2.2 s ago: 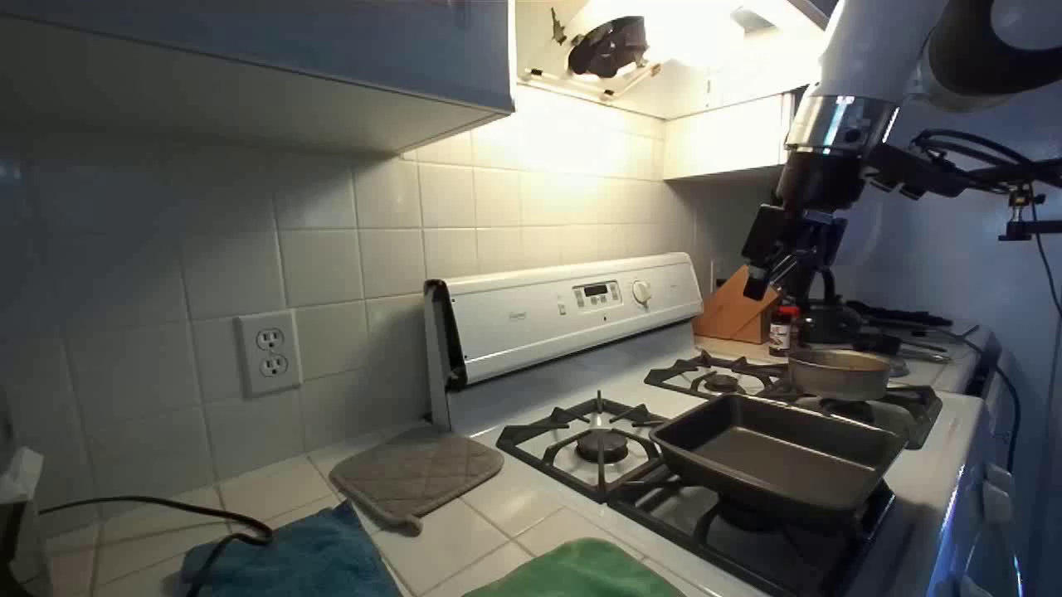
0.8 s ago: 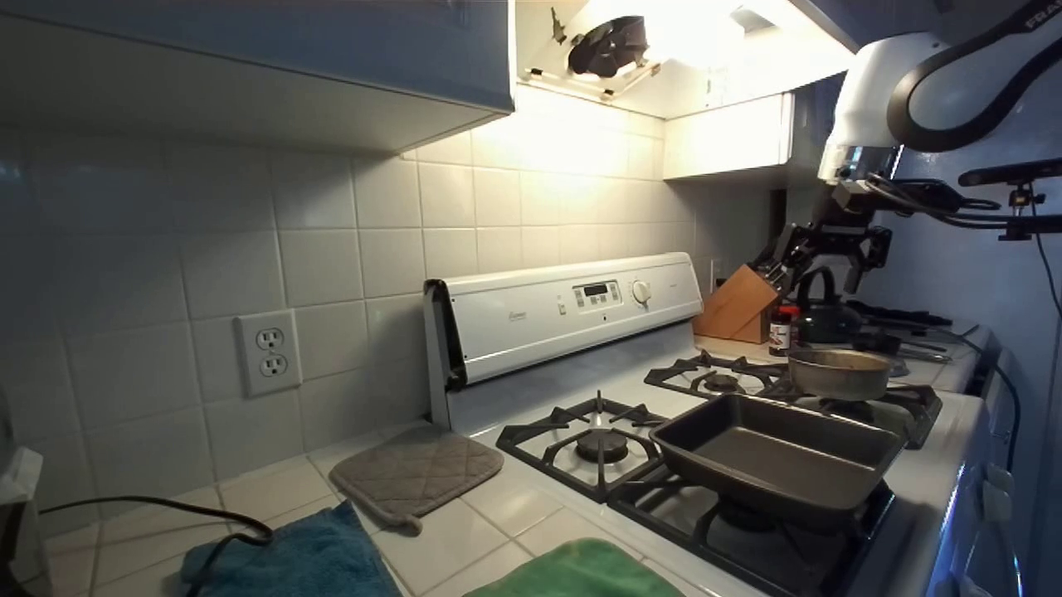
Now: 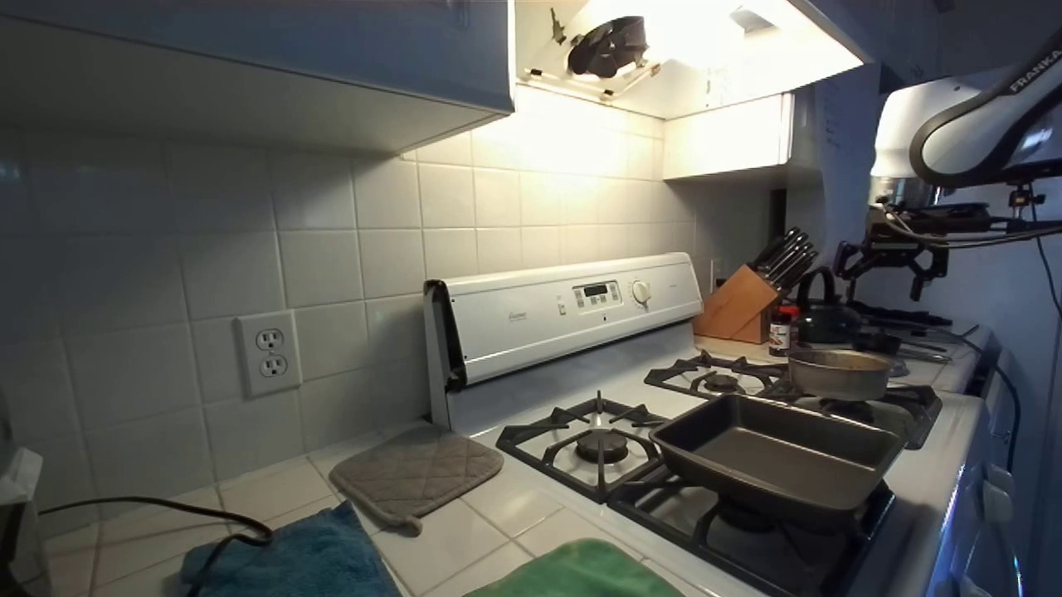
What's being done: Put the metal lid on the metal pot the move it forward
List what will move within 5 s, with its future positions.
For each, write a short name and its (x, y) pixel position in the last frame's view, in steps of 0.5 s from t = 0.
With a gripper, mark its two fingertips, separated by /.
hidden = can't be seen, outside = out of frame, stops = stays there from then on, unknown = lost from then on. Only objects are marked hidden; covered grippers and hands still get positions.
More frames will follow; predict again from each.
gripper: (912, 299)/(852, 298) (915, 311)/(857, 308) (913, 317)/(857, 314) (916, 321)/(860, 318) (912, 325)/(858, 322) (899, 327)/(848, 324) (900, 334)/(850, 333) (894, 339)/(846, 338) (889, 343)/(842, 341) (883, 347)/(843, 346) (882, 349)/(843, 348)

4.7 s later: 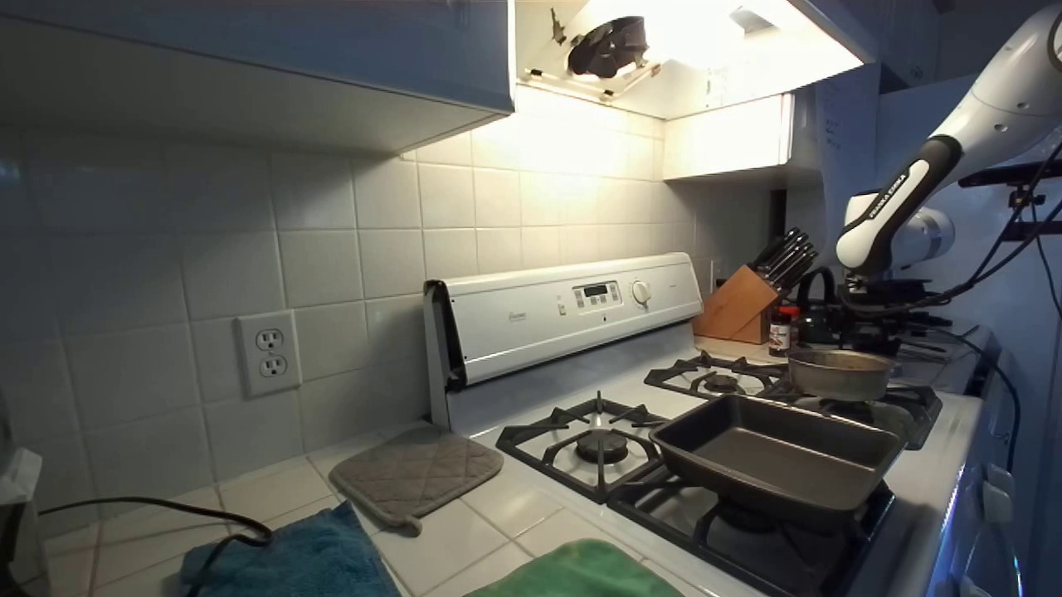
metal lid with black knob: (868, 363) (868, 363) (868, 363) (868, 363) (868, 363) (866, 363) (860, 356) (853, 335) (841, 325) (833, 331) (826, 340)
gripper: (883, 348)/(843, 347) (882, 349)/(843, 348) (873, 351)/(850, 351) (874, 351)/(846, 350) (871, 351)/(847, 351) (865, 352)/(853, 352) (862, 347)/(850, 347) (857, 325)/(846, 325) (849, 315)/(838, 315) (827, 315)/(817, 316) (815, 331)/(806, 332)

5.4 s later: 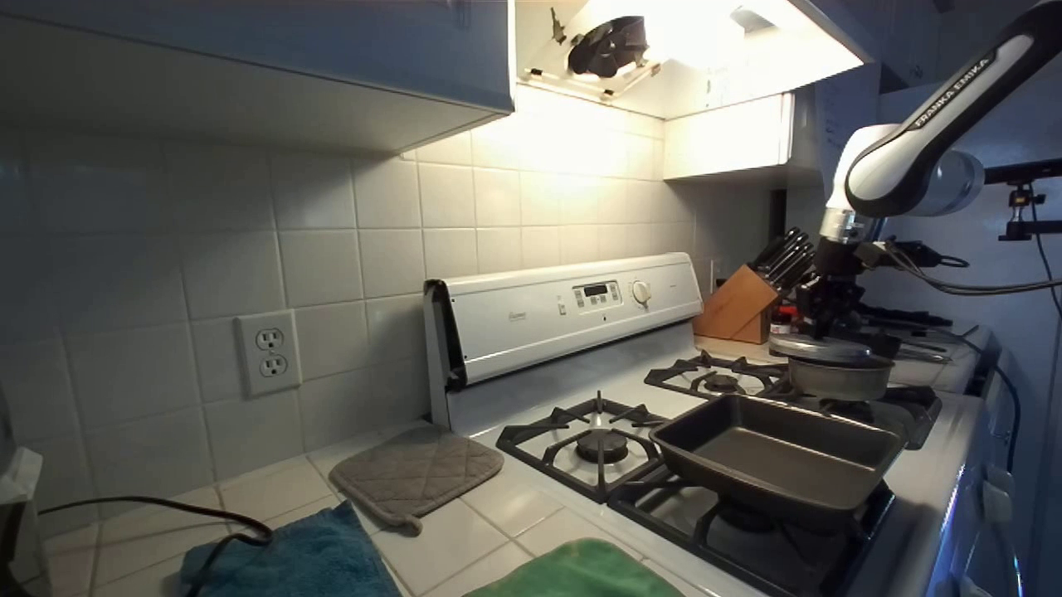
metal lid with black knob: (820, 347) (830, 347) (838, 348) (840, 349) stops
gripper: (820, 336)/(811, 337) (829, 336)/(819, 336) (839, 338)/(829, 339) (843, 340)/(834, 341) (842, 339)/(833, 340) (844, 342)/(834, 343) (843, 344)/(834, 345) (850, 344)/(831, 346) (860, 337)/(823, 341) (843, 324)/(801, 322) (811, 330)/(787, 327)

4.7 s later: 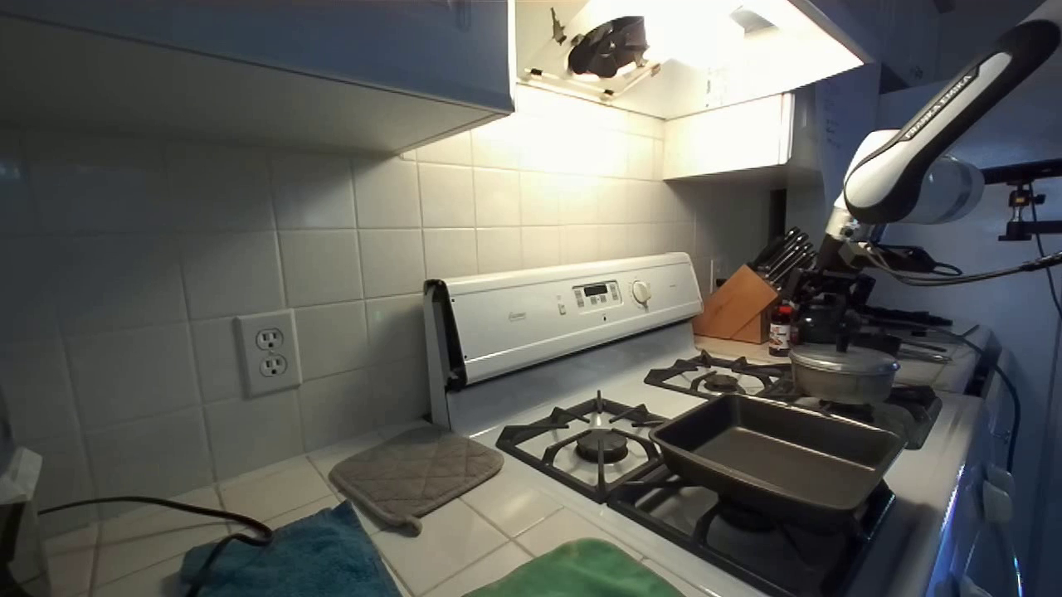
gripper: (833, 324)/(795, 321) (799, 334)/(783, 331) (776, 341)/(775, 341) (781, 345)/(768, 342) (801, 339)/(766, 333) (810, 337)/(767, 330) (825, 347)/(783, 345) (831, 357)/(799, 358) (827, 363)/(813, 363) stops

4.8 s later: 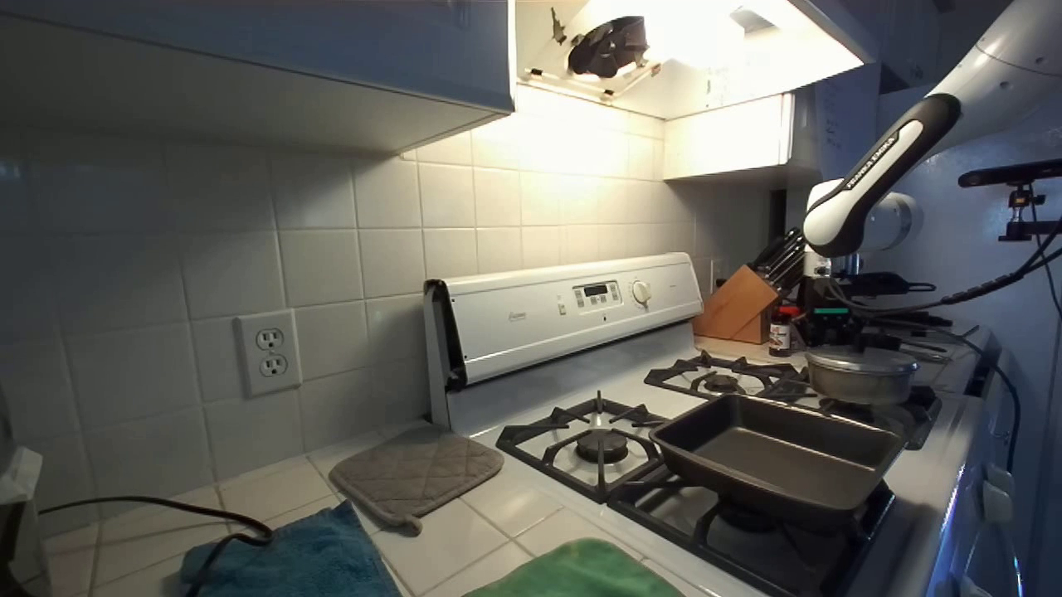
metal lid with black knob: (860, 358) (842, 355) (819, 353) (797, 351) (779, 348) (761, 345) (752, 343) (743, 342) (738, 341) (732, 340) (728, 340)
metal pot: (860, 378) (842, 375) (819, 373) (797, 370) (780, 366) (763, 362) (753, 360) (745, 358) (739, 357) (734, 357) (729, 357)
gripper: (832, 365)/(820, 365) (825, 362)/(812, 362) (809, 362)/(797, 361) (798, 359)/(785, 358) (785, 354)/(773, 353) (777, 354)/(766, 352) (772, 351)/(761, 349) (766, 348)/(756, 345) (765, 349)/(754, 347) (758, 347)/(747, 345) (752, 349)/(742, 346)

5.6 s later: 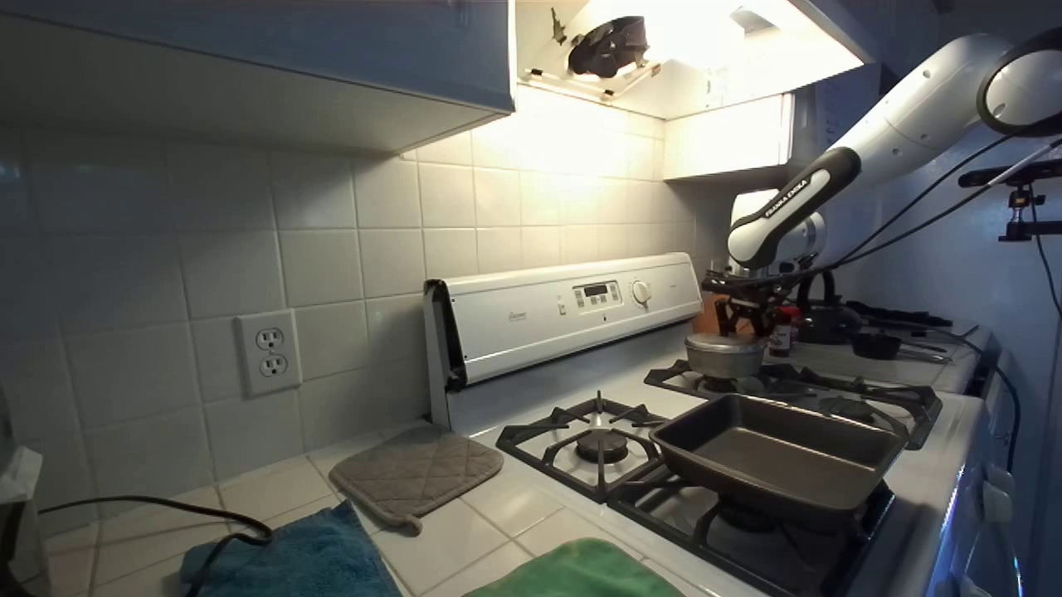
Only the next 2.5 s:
gripper: (757, 349)/(734, 343) (763, 341)/(726, 332) (769, 326)/(729, 318) (794, 308)/(750, 305) (813, 303)/(775, 303) (799, 303)/(775, 303)

